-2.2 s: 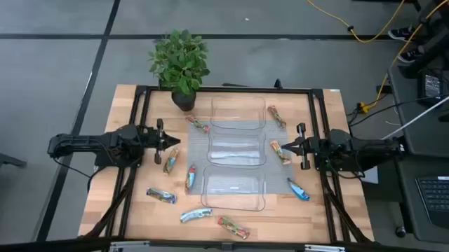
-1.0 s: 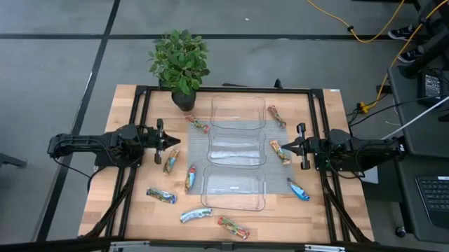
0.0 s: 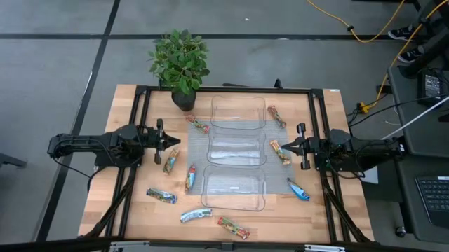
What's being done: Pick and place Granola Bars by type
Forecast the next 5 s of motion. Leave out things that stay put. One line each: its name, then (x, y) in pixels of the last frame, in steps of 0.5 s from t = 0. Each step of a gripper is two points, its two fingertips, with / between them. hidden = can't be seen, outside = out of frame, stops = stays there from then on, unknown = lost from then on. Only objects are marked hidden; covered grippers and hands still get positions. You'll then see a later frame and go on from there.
robot's left gripper: (181, 142)/(181, 142) (181, 142)/(181, 142) (181, 142)/(181, 142) (177, 131)/(177, 131) (177, 127)/(177, 128) (167, 122)/(167, 123) (175, 123)/(175, 124) (172, 140)/(172, 140) (169, 151)/(171, 152) (167, 153)/(173, 159) (170, 158)/(177, 163)
robot's right gripper: (282, 147)/(282, 147) (282, 147)/(282, 147) (282, 147)/(282, 147) (282, 141)/(282, 141) (282, 141)/(282, 141) (290, 124)/(290, 124) (291, 105)/(291, 105) (285, 106)/(285, 106) stops

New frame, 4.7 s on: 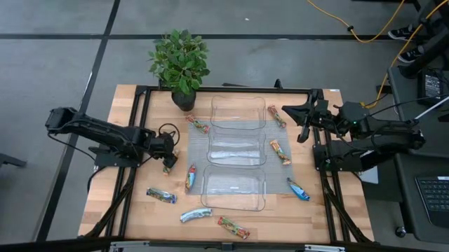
orange and blue granola bar: (171, 161) (171, 161) (170, 160) (173, 162) (192, 155) (207, 143) (227, 148) (244, 165) (240, 183) (236, 193) (232, 197)
robot's left gripper: (166, 155)/(173, 161) (169, 158)/(176, 164) (170, 159)/(174, 162) (176, 161)/(178, 163) (195, 153)/(197, 156) (212, 140)/(212, 143) (232, 141)/(232, 144) (250, 166)/(250, 170) (246, 185)/(247, 189) (242, 183)/(243, 187) (235, 194)/(236, 197)
robot's right gripper: (282, 107)/(282, 107) (282, 108)/(282, 108) (282, 108)/(282, 108) (282, 109)/(282, 109) (281, 109)/(281, 109) (276, 111)/(276, 111) (272, 113)/(272, 113) (271, 121)/(271, 121) stops

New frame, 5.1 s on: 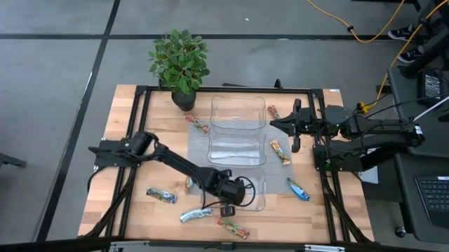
robot's left gripper: (234, 195)/(234, 199) (232, 195)/(233, 199) (230, 191)/(231, 199) (230, 176)/(233, 185) (207, 160)/(211, 170) (188, 153)/(194, 161) (182, 159)/(190, 165) (173, 177)/(180, 183) (175, 178)/(180, 183) (186, 173)/(192, 177) (190, 176)/(197, 182)

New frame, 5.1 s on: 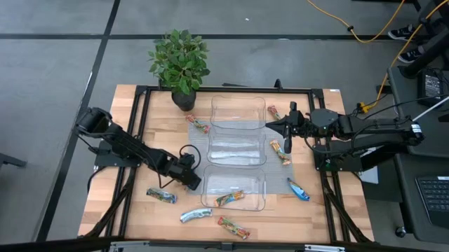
blue and red granola bar: (190, 178) (190, 178) (190, 178) (190, 177) (192, 168) (196, 151) (200, 134) (214, 119) (236, 114) (242, 121) (239, 138)
robot's left gripper: (190, 177)/(198, 182) (189, 177)/(196, 180) (191, 179)/(192, 180) (192, 180)/(193, 181) (195, 167)/(196, 167) (193, 145)/(193, 146) (194, 131)/(194, 133) (218, 122)/(218, 124) (242, 113)/(242, 115) (240, 131)/(240, 132) (236, 144)/(236, 146)

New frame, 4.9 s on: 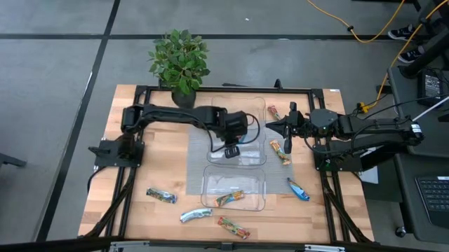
blue and red granola bar: (240, 135) (236, 148) (235, 151) stops
robot's left gripper: (237, 142)/(237, 144) (235, 151)/(235, 152) (236, 149)/(236, 153) (236, 140)/(237, 147) (224, 137)/(224, 145) (195, 156)/(193, 163) (176, 177)/(175, 185) (163, 188)/(163, 195) (155, 190)/(156, 201) (156, 189)/(157, 200) (156, 189)/(158, 197)

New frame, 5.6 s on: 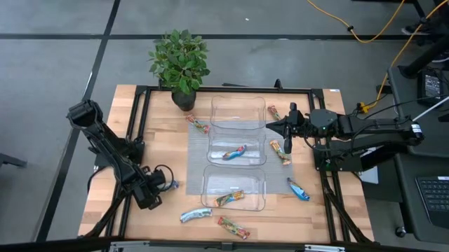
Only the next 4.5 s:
green and dark blue granola bar: (163, 188) (170, 191) (192, 185) (210, 152) (228, 118) (237, 110) (243, 106) (239, 118) (235, 125) (235, 125)
robot's left gripper: (158, 190)/(159, 193) (165, 194)/(166, 197) (187, 188)/(188, 191) (212, 160)/(213, 163) (223, 124)/(224, 127) (242, 107)/(244, 110) (238, 108)/(239, 110) (235, 118)/(236, 121) (232, 118)/(234, 124) (234, 114)/(236, 121)

